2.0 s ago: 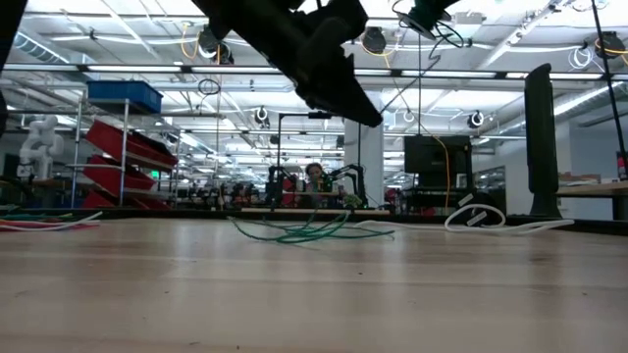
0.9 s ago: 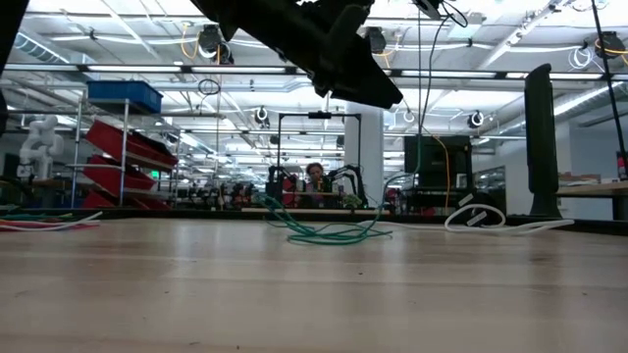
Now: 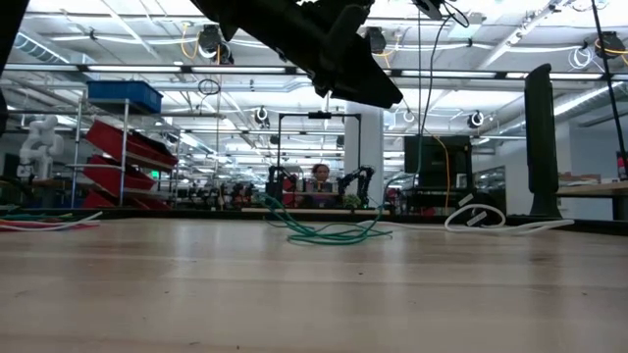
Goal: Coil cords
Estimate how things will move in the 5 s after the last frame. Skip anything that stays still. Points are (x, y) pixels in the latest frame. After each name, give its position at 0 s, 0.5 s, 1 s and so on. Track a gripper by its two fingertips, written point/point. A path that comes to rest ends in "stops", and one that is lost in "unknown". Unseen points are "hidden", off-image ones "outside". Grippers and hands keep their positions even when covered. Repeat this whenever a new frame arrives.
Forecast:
green cord: (351, 203) (353, 203) (353, 203) (352, 202) (351, 203) (348, 202) (342, 203) (338, 203) (338, 205) (341, 205) (346, 206)
black spool: (428, 1) (432, 3) (433, 4) (420, 2) (404, 4) (405, 2) (451, 28) hidden (461, 9) (457, 11) (448, 11)
robot's left gripper: (392, 103)/(399, 99) (402, 83)/(412, 76) (407, 56)/(419, 49) (422, 38)/(433, 28) (428, 33)/(437, 24) (409, 64)/(409, 64) (381, 37)/(381, 37) (364, 98)/(364, 98) (329, 132)/(333, 133) (339, 120)/(350, 115) (397, 32)/(413, 9)
robot's right gripper: outside outside outside outside outside outside (466, 18)/(458, 22) outside outside outside outside

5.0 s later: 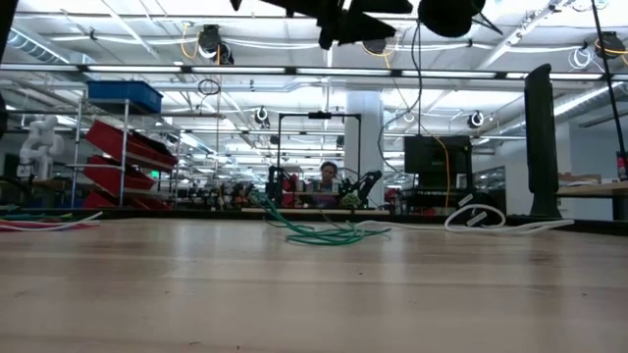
green cord: (346, 206) (350, 207) (349, 206) (345, 205) (342, 204) (339, 204) (335, 205) (331, 206) (323, 205) stops
black spool: (448, 11) (439, 15) (441, 12) (448, 11) (448, 5) (443, 9) (434, 19) (427, 25) (426, 17) (423, 17) (426, 26)
robot's left gripper: (397, 32)/(413, 9) (412, 59)/(428, 36) (408, 68)/(414, 60) (400, 11)/(401, 10) (398, 85)/(398, 85) (365, 66)/(365, 66) (354, 94)/(354, 94) (338, 128)/(341, 127) (376, 76)/(391, 64) (393, 43)/(404, 30) (395, 44)/(400, 38)
robot's right gripper: outside outside outside (478, 21)/(467, 27) outside (484, 43)/(476, 47) (439, 32)/(433, 33) (444, 21)/(437, 24) (445, 10)/(437, 14) (441, 2)/(432, 7) (439, 10)/(430, 14)

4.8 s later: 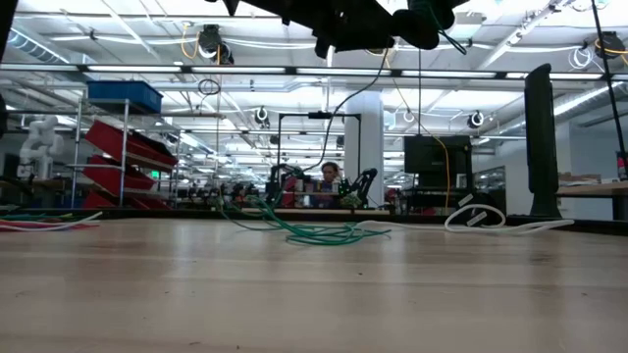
green cord: (319, 205) (319, 205) (318, 205) (319, 205) (318, 205) (319, 205) (325, 206) (330, 206) stops
black spool: (421, 24) (434, 30) (423, 43) (444, 9) (425, 6) (413, 4) (428, 3) (441, 3) (441, 3) (441, 4) (438, 16)
robot's left gripper: (395, 42)/(403, 32) (395, 39)/(396, 38) (411, 17)/(411, 17) (387, 77)/(387, 77) outside (362, 126)/(362, 126) (354, 148)/(358, 149) (393, 66)/(405, 58) (407, 47)/(418, 36) (412, 42)/(412, 42) (396, 36)/(397, 35)
robot's right gripper: (438, 9)/(430, 13) (451, 20)/(442, 24) (434, 39)/(428, 41) outside (439, 44)/(433, 46) outside outside outside outside outside (469, 6)/(456, 13)

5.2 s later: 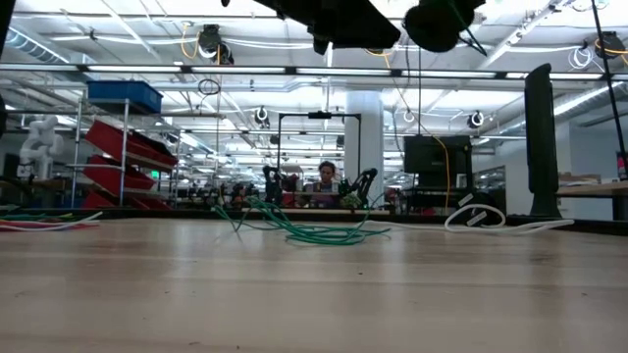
black spool: (436, 24) (423, 7) (430, 11) (421, 48) (426, 1) (437, 69) (404, 14) (417, 17) (416, 18) (421, 23) (422, 23)
robot's left gripper: (394, 42)/(399, 36) (405, 43)/(412, 32) (402, 44)/(402, 44) (403, 5)/(403, 5) (385, 79)/(385, 79) (389, 15)/(389, 15) (350, 112)/(350, 112) (340, 128)/(340, 128) stops
robot's right gripper: (461, 4)/(449, 10) outside outside (435, 40)/(429, 43) outside (448, 63)/(442, 65) outside (438, 1)/(428, 7) outside/(427, 5) (443, 5)/(433, 10) (444, 6)/(433, 11)

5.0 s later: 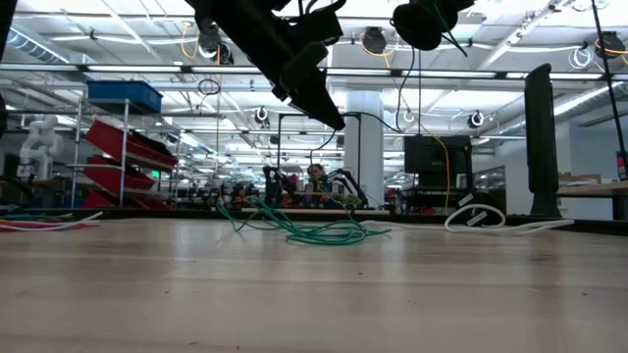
black spool: (422, 23) (422, 23) (424, 24) (424, 24) (424, 25) (421, 24) (418, 22) (415, 20) (414, 21) (419, 35) (414, 31)
robot's left gripper: (341, 127)/(341, 127) (342, 126)/(342, 126) (354, 111)/(354, 111) (354, 110)/(356, 110) (373, 76)/(385, 69) (408, 67)/(425, 55) (404, 59)/(420, 52) (404, 60)/(413, 57) (403, 68)/(408, 67) (382, 51)/(382, 51) (385, 40)/(385, 40)
robot's right gripper: (444, 6)/(433, 11) (444, 6)/(433, 11) (445, 7)/(435, 12) (445, 7)/(435, 13) (446, 8)/(436, 13) (443, 4)/(433, 10) (442, 3)/(432, 9) (438, 4)/(428, 9) outside/(422, 4) (441, 7)/(431, 13) (408, 25)/(403, 27)

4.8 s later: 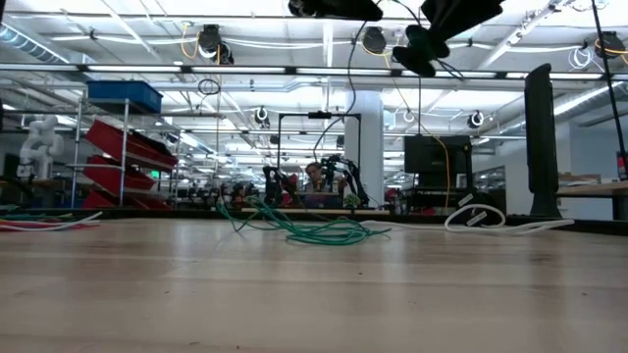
black spool: (419, 51) (406, 0) (407, 0) (408, 0) (410, 1) (411, 1) (411, 2) (418, 6) (425, 42) hidden (431, 38)
robot's left gripper: (381, 15)/(381, 15) (369, 85)/(369, 85) (364, 33)/(364, 33) (333, 108)/(333, 108) (358, 89)/(368, 81) (403, 49)/(416, 34) (411, 36)/(419, 25) (406, 46)/(406, 46) (380, 3)/(380, 3) (365, 86)/(365, 86) (325, 120)/(325, 120)
robot's right gripper: (433, 42)/(427, 45) outside (454, 63)/(448, 64) outside outside outside outside outside (440, 34)/(433, 37) outside (453, 18)/(443, 24)

